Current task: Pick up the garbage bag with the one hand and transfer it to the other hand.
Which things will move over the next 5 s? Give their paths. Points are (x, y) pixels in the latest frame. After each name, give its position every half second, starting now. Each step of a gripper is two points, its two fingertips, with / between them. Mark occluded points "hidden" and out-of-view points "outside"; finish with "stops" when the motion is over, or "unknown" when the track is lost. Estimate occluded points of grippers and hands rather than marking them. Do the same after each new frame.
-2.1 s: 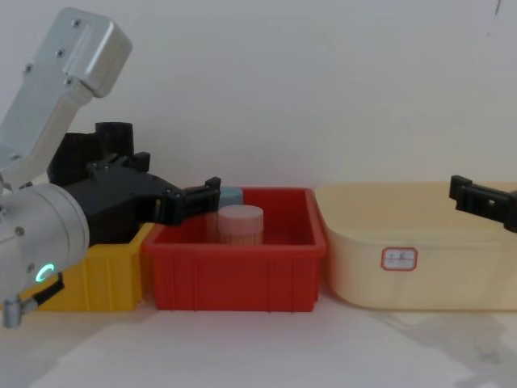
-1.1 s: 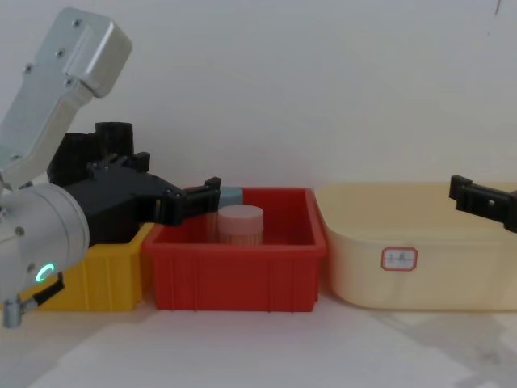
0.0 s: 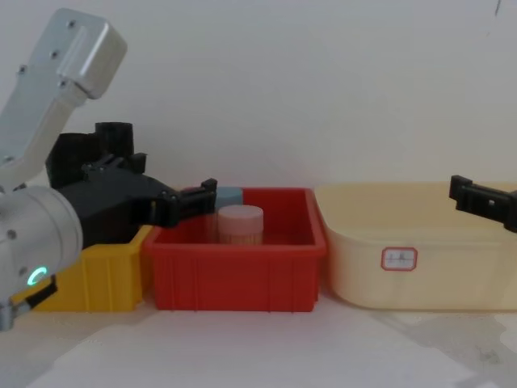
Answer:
left gripper: (212, 196)/(141, 164) (173, 205)/(99, 171) (111, 211)/(27, 179) (66, 208)/(10, 179) (40, 205)/(0, 178) (43, 200)/(0, 175) (49, 197)/(0, 176) (60, 200)/(0, 182) (75, 194)/(13, 177) (91, 185)/(30, 169) (93, 184)/(48, 170)

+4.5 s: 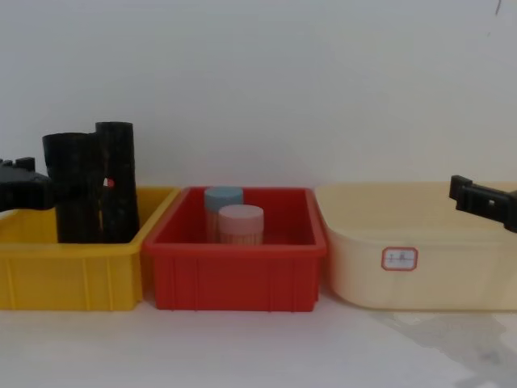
black garbage bag roll: (77, 211) (76, 211) (75, 209) (68, 204) (66, 173) (102, 104) (179, 78) (233, 95) (270, 102) (293, 100) (315, 98)
left gripper: (91, 185)/(30, 169) (93, 184)/(48, 170) (94, 182)/(63, 171) (90, 176)/(64, 167) (88, 142)/(65, 134) (122, 70)/(100, 66) (197, 36)/(175, 36) (252, 61)/(232, 60) (288, 66)/(271, 66) (312, 64)/(295, 64) (336, 61)/(320, 62)
right gripper: (456, 191)/(515, 174) (456, 191)/(515, 174) (456, 191)/(515, 174) (456, 191)/(515, 174) (456, 191)/(515, 174) (456, 191)/(515, 174) (456, 191)/(515, 174) (454, 187)/(515, 171) (440, 171)/(510, 156) (412, 163)/(475, 144) (383, 154)/(441, 132)

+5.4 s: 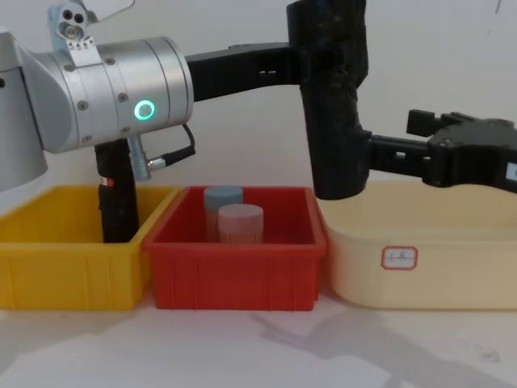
black garbage bag roll: (333, 97) (336, 95) (339, 93) (339, 93) (339, 93) (339, 92) (356, 87) (383, 79) (411, 88) (436, 161) (446, 228)
left gripper: (355, 58)/(339, 60) (359, 56)/(342, 57) (361, 53)/(345, 55) (361, 53)/(345, 55) (361, 53)/(345, 55) (361, 53)/(345, 55) (364, 52)/(336, 53) (370, 49)/(321, 49) (374, 47)/(309, 45) stops
right gripper: (360, 147)/(413, 123) (349, 171)/(402, 142) (337, 189)/(391, 156) (324, 178)/(383, 147) (312, 167)/(369, 140) (309, 160)/(343, 143) (324, 154)/(349, 141) (352, 148)/(376, 137) (382, 145)/(405, 137) (419, 154)/(439, 148) (443, 153)/(509, 145)

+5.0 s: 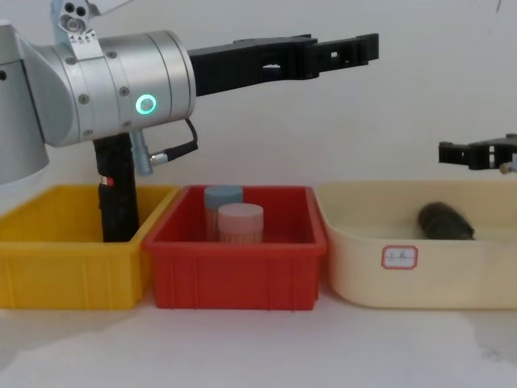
left gripper: (374, 47)/(309, 45) (367, 47)/(301, 45) (332, 43)/(263, 38) (274, 35)/(200, 25) (204, 29)/(123, 14) (121, 27)/(43, 8) (51, 28)/(0, 9) (14, 30)/(0, 11) (4, 32)/(0, 12) stops
right gripper: (443, 153)/(509, 145) (427, 119)/(493, 110) (390, 114)/(455, 103) (344, 133)/(406, 121) (305, 147)/(365, 133) (270, 160)/(329, 143) (238, 182)/(294, 160) (224, 206)/(277, 179) (250, 219)/(299, 191) (269, 203)/(317, 180) (279, 193)/(326, 177)

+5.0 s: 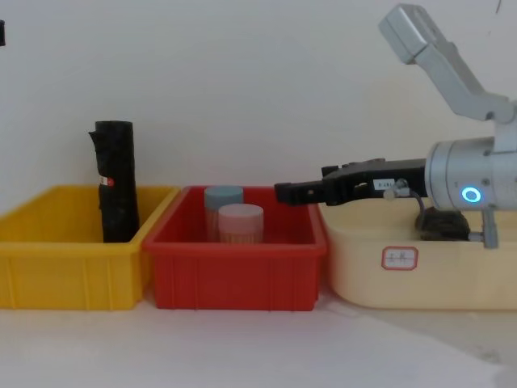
toothpick jar with pink lid: (241, 242) (241, 242) (241, 242) (241, 242) (241, 242) (241, 242) (242, 240) (243, 238) (255, 220) (285, 178) (330, 156)
right gripper: (279, 193)/(326, 177) (267, 193)/(313, 175) (249, 204)/(292, 179) (239, 203)/(281, 179) (232, 205)/(273, 183) (231, 217)/(271, 195) (229, 222)/(258, 203) (226, 228)/(245, 212) (238, 211)/(252, 198) (269, 165)/(284, 155) (314, 144)/(330, 135)

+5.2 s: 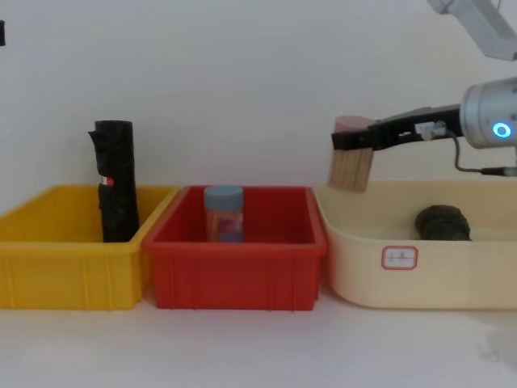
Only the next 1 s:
toothpick jar with pink lid: (352, 154) (358, 235) (358, 235)
right gripper: (335, 141)/(353, 133) (347, 164)/(391, 148) (359, 151)/(410, 138)

